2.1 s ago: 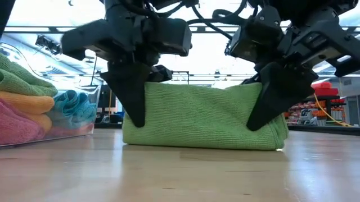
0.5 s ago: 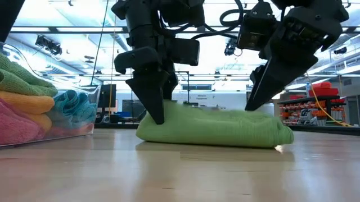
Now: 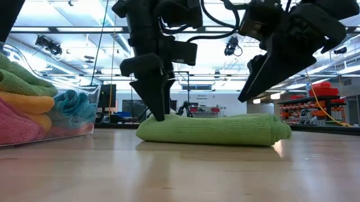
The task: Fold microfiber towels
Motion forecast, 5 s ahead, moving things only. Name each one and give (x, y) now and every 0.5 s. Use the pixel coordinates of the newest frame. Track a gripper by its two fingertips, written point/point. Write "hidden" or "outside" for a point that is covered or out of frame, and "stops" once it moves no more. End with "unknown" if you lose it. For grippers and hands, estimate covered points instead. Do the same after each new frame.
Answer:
green microfiber towel: (214, 130) (213, 130) (213, 131) (210, 130) (208, 130) (208, 130) (206, 130) (205, 130) (205, 130) (203, 129) (199, 127)
robot's left gripper: (167, 116)/(161, 120) (169, 105)/(165, 112) (172, 98)/(163, 101) (176, 97)/(168, 99) (182, 98)/(176, 101) (185, 122)/(184, 120) (184, 114)/(184, 111) (167, 110)/(168, 107) (162, 132)/(165, 124) (161, 141)/(162, 138) (163, 120)/(163, 119)
robot's right gripper: (250, 96)/(241, 101) (231, 115)/(224, 112) (239, 137)/(236, 132) (229, 129)/(232, 122) (232, 100)/(231, 96) (244, 92)/(238, 96) (244, 93)/(237, 96) (238, 92)/(232, 95) (238, 91)/(231, 94) (238, 90)/(231, 94) (234, 86)/(227, 91)

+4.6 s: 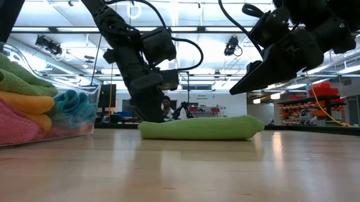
green microfiber towel: (201, 128) (199, 127) (196, 125) (193, 124) (193, 122) (207, 111) (217, 77) (233, 26) (240, 9) (237, 14) (235, 22)
robot's left gripper: (161, 139)/(162, 137) (162, 117)/(162, 117) (159, 119)/(158, 119) (161, 114)/(160, 114) (158, 110)/(156, 109) (150, 100)/(148, 96) (155, 106)/(153, 101) (193, 51)/(192, 43) (210, 3)/outside (211, 5)/outside (210, 6)/outside
robot's right gripper: (238, 89)/(230, 93) (232, 88)/(225, 93) (196, 104)/(191, 108) (189, 134)/(184, 136) (188, 138)/(187, 138) (206, 108)/(205, 108) (218, 90)/(217, 90) (215, 7)/(214, 8) outside (228, 5)/(227, 6) (230, 22)/(229, 23)

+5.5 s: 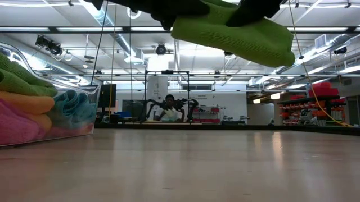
green microfiber towel: (234, 34) (241, 65) (241, 109) (228, 125) (215, 128) (216, 128) (216, 128) (213, 127) (208, 124) (205, 122) (205, 124)
robot's left gripper: (208, 15)/(209, 9) (203, 48)/(203, 47) (197, 103)/(198, 102) (188, 121)/(188, 120) (178, 128)/(179, 128) (176, 130)/(178, 129) (177, 129)/(179, 128) (178, 126)/(180, 126) (177, 122)/(179, 121) (180, 115)/(183, 113) (179, 117)/(187, 114)
robot's right gripper: (227, 29)/(227, 30) (230, 63)/(230, 64) (234, 109)/(233, 110) (233, 130)/(230, 132) (220, 110)/(218, 112) (212, 100)/(217, 98) (223, 114)/(228, 111) (237, 126)/(238, 119) (229, 110)/(229, 104) (231, 99)/(229, 96) (233, 95)/(231, 94)

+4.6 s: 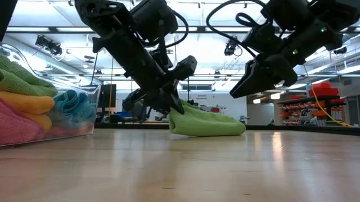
green microfiber towel: (205, 121) (205, 125) (205, 128) (209, 125) (205, 128) (204, 128) (204, 128) (203, 130) (201, 125) (194, 125) (187, 127)
robot's left gripper: (181, 114)/(183, 113) (179, 118)/(188, 115) (182, 126)/(191, 119) (194, 113)/(202, 103) (192, 105)/(187, 111) (201, 93)/(198, 102) (202, 103)/(191, 119) (200, 122)/(189, 135) (199, 117)/(196, 120) (182, 114)/(181, 115) (170, 121)/(169, 122)
robot's right gripper: (233, 97)/(231, 95) (234, 94)/(232, 95) (243, 93)/(238, 96) (247, 96)/(241, 99) (225, 107)/(222, 108) (224, 109)/(221, 110) (225, 107)/(223, 108) stops

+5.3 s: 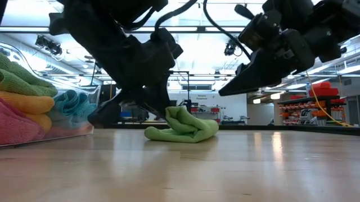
green microfiber towel: (184, 127) (175, 128) (164, 130) (158, 129) (159, 130) (159, 130) (157, 131) (157, 131) (156, 130) (158, 129) (160, 128)
robot's left gripper: (174, 118)/(172, 120) (161, 123)/(159, 126) (153, 135)/(148, 141) (147, 125)/(139, 131) (170, 96)/(167, 98) (166, 104)/(160, 108) (160, 113)/(154, 118) (164, 117)/(149, 133) (160, 125)/(147, 141) (153, 136)/(149, 140) (151, 141)/(150, 141)
robot's right gripper: (224, 91)/(219, 94) (223, 90)/(219, 93) (224, 93)/(220, 95) (225, 95)/(221, 97) (225, 95)/(221, 97) (226, 95)/(221, 97) (225, 95)/(221, 97) (225, 94)/(221, 97) (225, 95)/(221, 97) (225, 93)/(221, 96) (202, 91)/(200, 94)

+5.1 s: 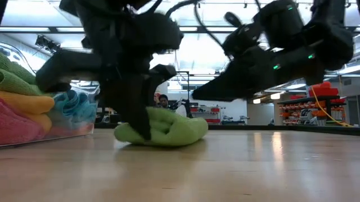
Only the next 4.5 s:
green microfiber towel: (161, 128) (167, 117) (175, 118) (175, 119) (175, 120) (178, 115) (180, 110) (183, 112) (184, 117) (184, 115)
robot's left gripper: (151, 138)/(149, 139) (160, 118)/(157, 118) (180, 114)/(179, 114) (174, 115)/(173, 115) (174, 116)/(172, 115) (179, 116)/(177, 116) (175, 100)/(174, 99) (187, 96)/(186, 96) (190, 110)/(189, 111) (193, 111)/(187, 116)
robot's right gripper: (194, 95)/(193, 97) (178, 131)/(178, 129) (180, 138)/(180, 136) (180, 113)/(180, 112) (187, 120)/(190, 118) (192, 138)/(194, 136) stops

